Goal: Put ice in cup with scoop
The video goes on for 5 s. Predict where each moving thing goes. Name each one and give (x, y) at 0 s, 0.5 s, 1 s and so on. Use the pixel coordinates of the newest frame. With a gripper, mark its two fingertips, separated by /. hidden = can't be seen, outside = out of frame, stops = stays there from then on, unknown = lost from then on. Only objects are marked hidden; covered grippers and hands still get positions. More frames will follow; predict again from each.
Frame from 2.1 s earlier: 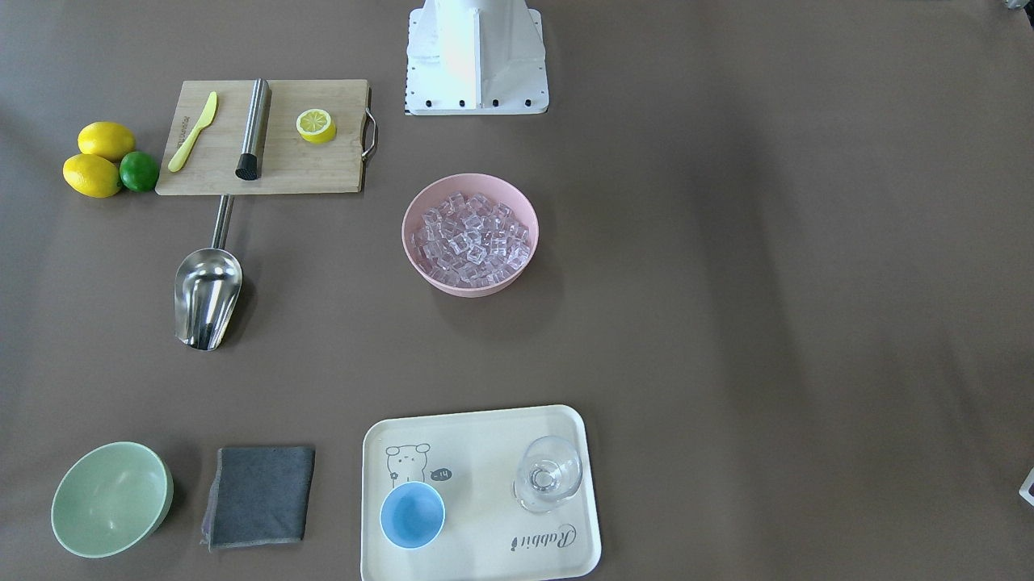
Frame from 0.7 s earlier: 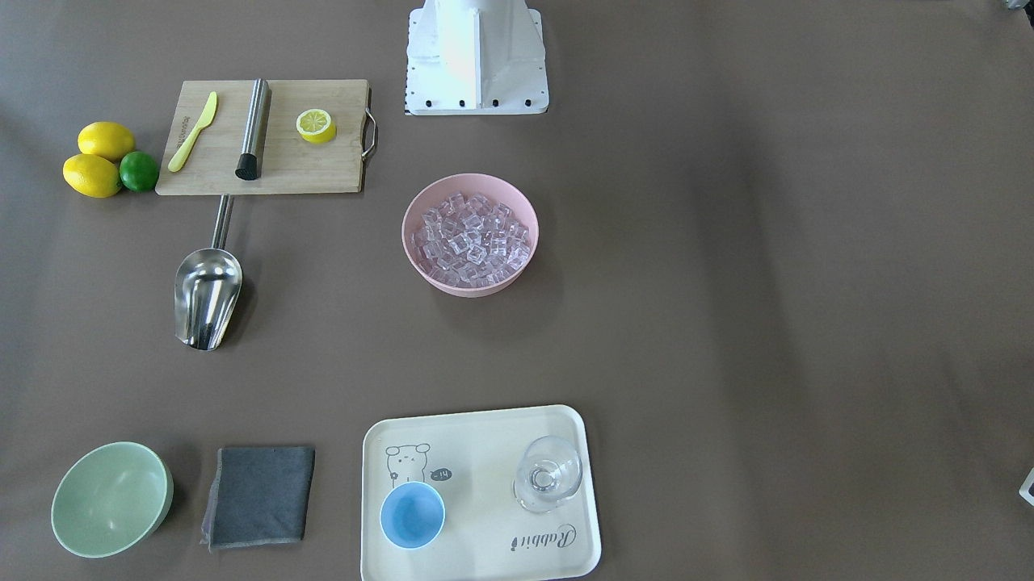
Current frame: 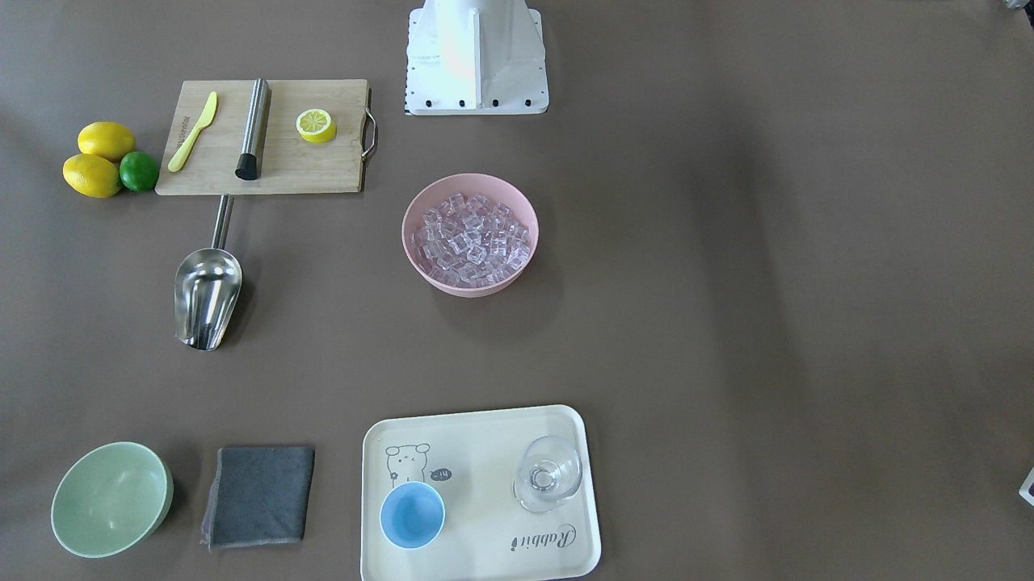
robot's left gripper: outside outside/(1008, 203) (963, 254)/(904, 227) (786, 265)/(744, 223) (695, 267)/(665, 222) (652, 290)/(630, 243) (601, 291)/(590, 244) (576, 297)/(570, 251) (553, 294)/(551, 248) (548, 292)/(546, 246) (543, 295)/(539, 248)
robot's right gripper: outside (75, 268)/(18, 264) (206, 241)/(152, 237) (248, 229)/(195, 224) (267, 216)/(214, 211) (256, 223)/(202, 217) (254, 229)/(200, 224) (253, 228)/(204, 223) (240, 226)/(228, 225) (235, 219)/(222, 218) (194, 228)/(179, 231)

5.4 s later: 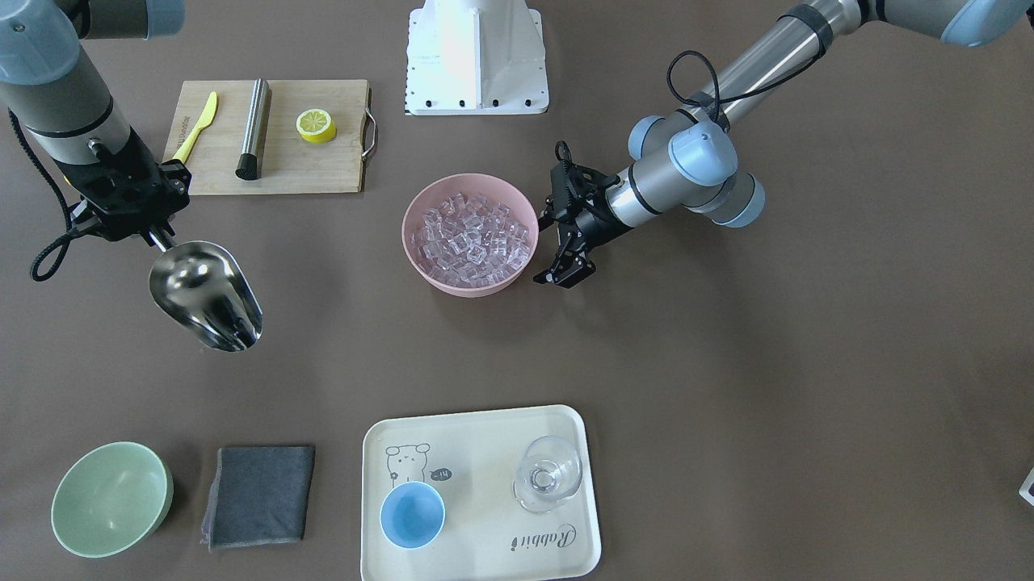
metal scoop: (197, 284) (240, 246) (283, 209) (325, 175) (346, 189) (366, 201) (384, 207) (391, 208) (398, 210) (407, 215) (416, 221)
robot's right gripper: (170, 233)/(155, 241) (157, 206)/(146, 218) (199, 174)/(193, 188) (237, 150)/(234, 164) (267, 161)/(264, 176) (287, 175)/(284, 190) (303, 175)/(300, 189) (313, 172)/(310, 186) (320, 174)/(316, 187) (331, 179)/(328, 192) (341, 187)/(338, 200)

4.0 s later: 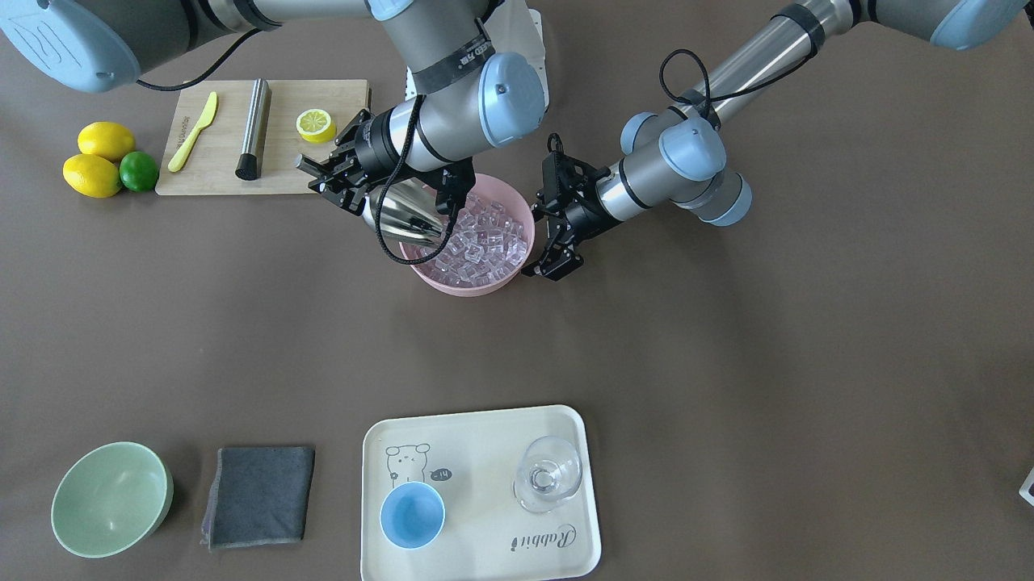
metal scoop: (397, 210) (407, 215) (416, 220) (422, 226) (428, 231) (433, 236) (433, 237) (433, 238) (435, 240) stops
clear ice cube: (499, 255) (500, 256) (501, 257) (502, 260) (503, 265) (504, 269) (503, 273) (503, 277) (503, 281) (505, 283) (509, 293)
small cluster of ice cubes: (467, 247) (468, 248) (470, 248) (472, 251) (474, 254) (475, 257) (475, 259) (475, 261) (476, 263) stops
robot's left gripper: (523, 284)/(520, 239) (523, 284)/(520, 239) (523, 284)/(520, 239) (524, 284)/(521, 240) (524, 284)/(521, 240) (524, 284)/(521, 240) (524, 285)/(521, 240) (525, 289)/(522, 244) (522, 293)/(519, 248) (524, 302)/(521, 256) (524, 309)/(519, 263)
robot's right gripper: (319, 174)/(316, 187) (331, 178)/(328, 192) (341, 186)/(337, 199) (347, 190)/(344, 203) (359, 201)/(356, 213) (371, 209)/(367, 221) (377, 213)/(373, 224) stops

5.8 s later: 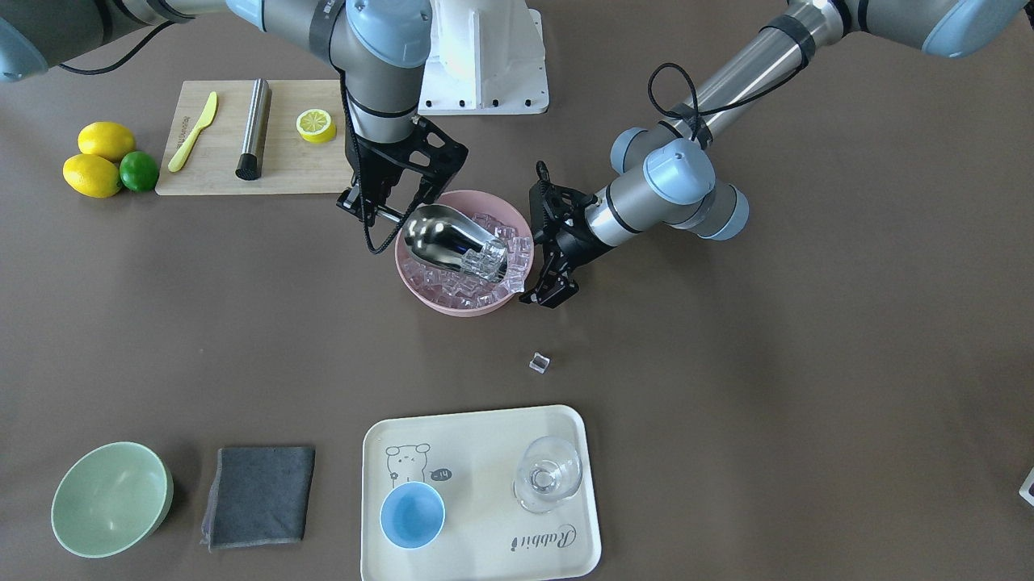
metal scoop: (444, 237) (428, 245) (392, 274) (345, 314) (299, 354) (317, 409) (331, 436) (337, 426) (343, 417) (353, 429) (366, 441)
small cluster of ice cubes: (483, 260) (466, 266) (421, 288) (362, 318) (304, 348) (317, 402) (325, 432) hidden hidden hidden hidden
robot's left gripper: (522, 311)/(518, 264) (524, 312)/(520, 266) (545, 323)/(541, 274) (569, 331)/(567, 281) (633, 340)/(625, 286) (712, 353)/(689, 296) (797, 364)/(750, 316) (886, 365)/(825, 324) (1010, 345)/(935, 317) outside/(1032, 262) outside
robot's right gripper: (377, 213)/(370, 222) (371, 217)/(363, 226) (347, 229)/(335, 237) (318, 253)/(304, 261) (279, 299)/(263, 307) (285, 341)/(269, 348) (321, 342)/(305, 348) (334, 302)/(317, 307) (325, 311)/(307, 316) (326, 323)/(308, 329) (331, 339)/(313, 344)

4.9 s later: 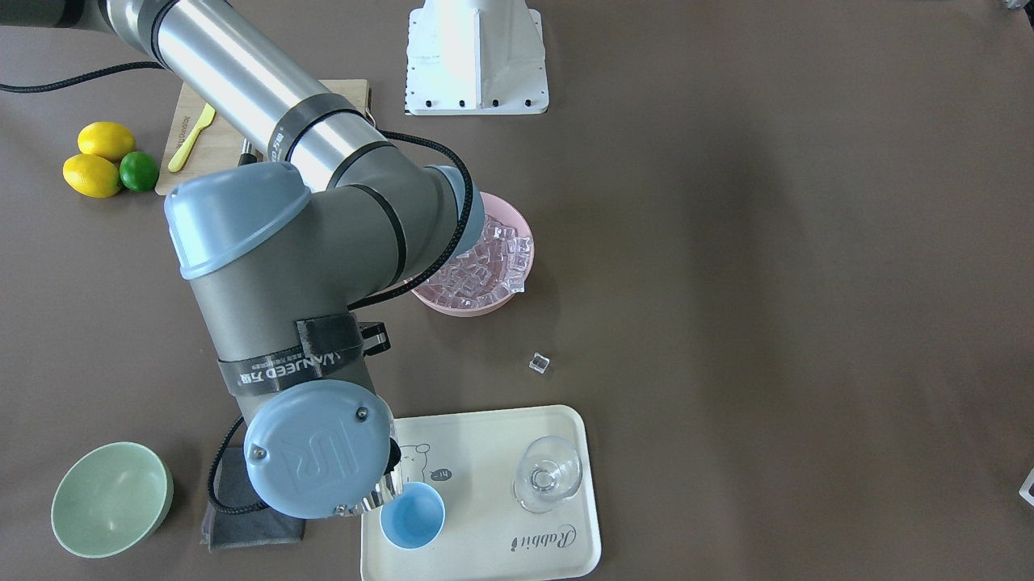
metal scoop: (362, 439) (383, 448) hidden hidden hidden hidden (267, 436) (136, 358) (153, 327) (171, 296) (187, 309)
robot's right gripper: (329, 334)/(311, 340) (348, 341)/(330, 348) (352, 336)/(336, 342) (351, 337)/(334, 343) (357, 337)/(340, 343) (342, 354)/(323, 361) (271, 326)/(250, 331) (158, 250)/(136, 251) (167, 201)/(149, 203) (182, 217)/(167, 219) (201, 247)/(187, 248)

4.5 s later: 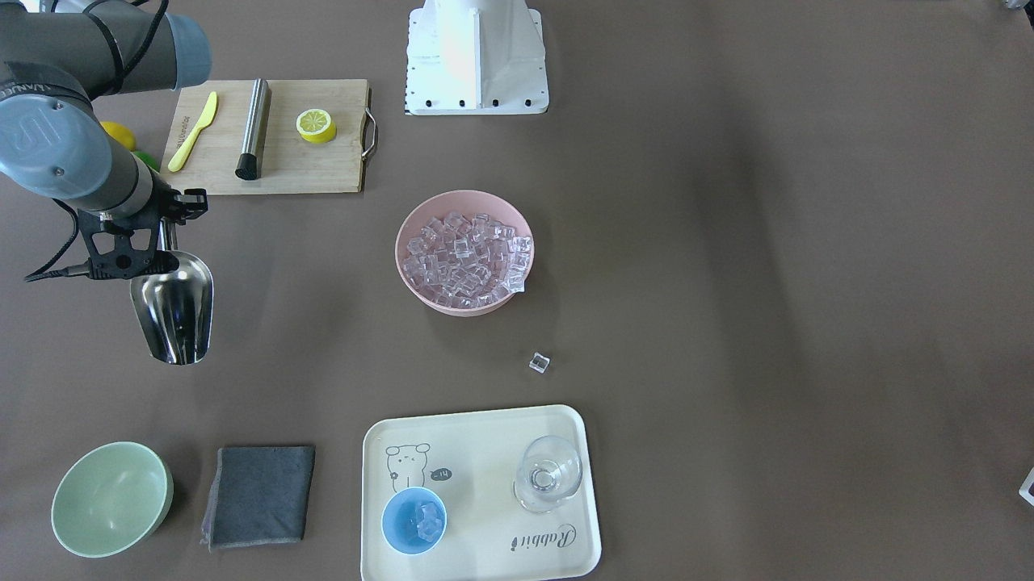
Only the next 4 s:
metal scoop: (171, 295) (187, 309) (198, 317) stops
robot's right gripper: (183, 218)/(167, 220) (202, 247)/(187, 248) (214, 246)/(200, 247) (220, 251)/(181, 253) (149, 285)/(76, 284) outside outside outside outside

